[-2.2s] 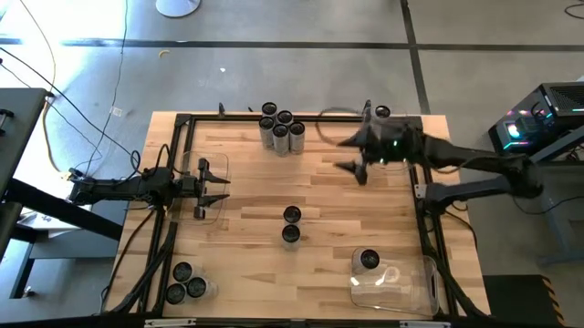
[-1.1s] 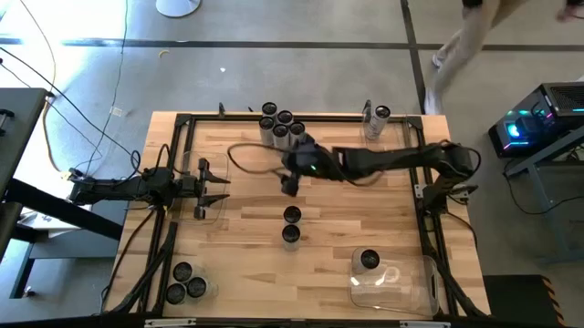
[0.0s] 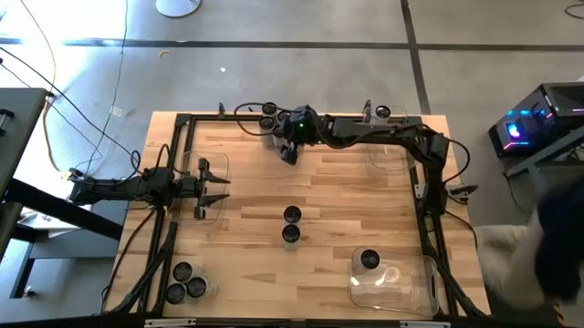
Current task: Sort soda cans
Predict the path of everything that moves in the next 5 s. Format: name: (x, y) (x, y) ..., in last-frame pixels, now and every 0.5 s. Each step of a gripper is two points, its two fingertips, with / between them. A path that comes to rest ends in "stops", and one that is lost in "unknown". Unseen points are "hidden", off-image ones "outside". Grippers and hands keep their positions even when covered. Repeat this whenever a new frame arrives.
silver soda can: (281, 140) (281, 140) (281, 140) (281, 140) (281, 140) (281, 140) (281, 140) (281, 142) (279, 146) (298, 158) (317, 171)
robot's right gripper: (275, 148)/(281, 131) (275, 152)/(280, 135) (275, 143)/(283, 127) (280, 145)/(286, 129) (274, 141)/(280, 126) (276, 139)/(280, 123) (275, 140)/(279, 125) (277, 142)/(280, 126) (275, 147)/(277, 134) (293, 173)/(293, 160) (313, 170)/(317, 156)

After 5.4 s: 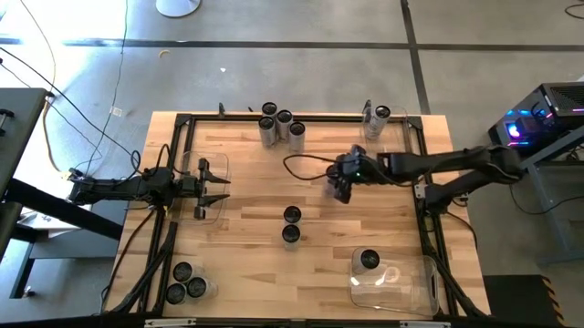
silver soda can: (332, 181) (335, 185) (335, 183) (339, 180) (344, 179) (344, 176) (346, 169) (349, 160) (352, 150) (350, 147) (348, 147)
robot's right gripper: (329, 180)/(334, 167) (331, 190)/(336, 173) (332, 185)/(339, 168) (347, 180)/(357, 163) (341, 179)/(352, 164) (340, 178)/(351, 164) (343, 182)/(354, 169) (353, 182)/(343, 166) (362, 171)/(347, 163) (357, 169)/(343, 161) (349, 170)/(338, 163)

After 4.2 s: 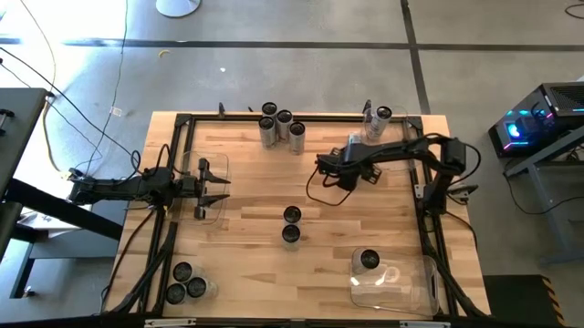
silver soda can: (351, 148) (349, 147) (345, 150) (333, 167) (324, 179) (322, 188) (322, 186) (325, 184) (326, 183) (325, 182) (344, 162)
robot's right gripper: (363, 168)/(348, 160) (354, 169)/(339, 161) (346, 172)/(336, 164) (327, 183)/(321, 171) (314, 188)/(313, 173) (317, 193)/(316, 179) (314, 185)/(316, 168) (323, 177)/(328, 160) (324, 181)/(330, 164) (320, 186)/(326, 170) (324, 179)/(330, 166)

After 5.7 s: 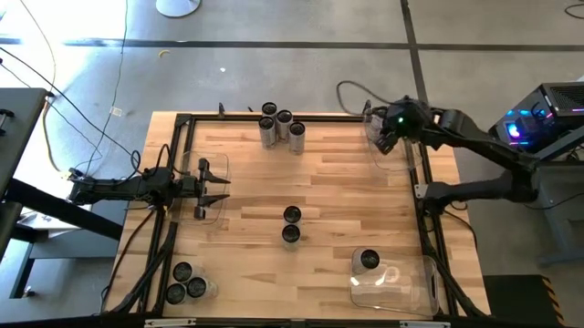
silver soda can: (378, 128) (384, 125) (390, 126) (391, 125) (393, 124) (393, 123) (392, 121) (392, 121) (391, 122) stops
robot's right gripper: (381, 129)/(392, 119) (389, 125)/(401, 119) (387, 116)/(400, 113) stops

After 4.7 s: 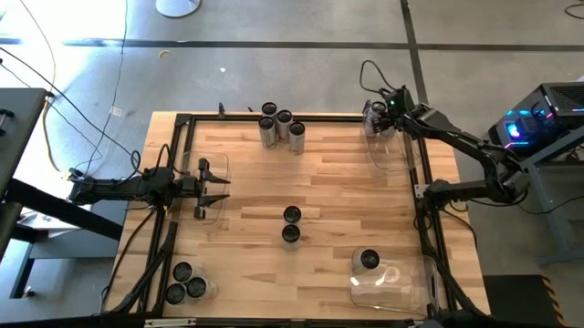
robot's right gripper: (384, 117)/(399, 113) (386, 109)/(403, 105) (390, 109)/(406, 104) (379, 141)/(384, 139) (381, 144)/(382, 143) (383, 140)/(384, 139) (384, 141)/(386, 140) (388, 146)/(389, 145) (387, 143)/(388, 142) (393, 128)/(396, 127) (389, 119)/(406, 114)

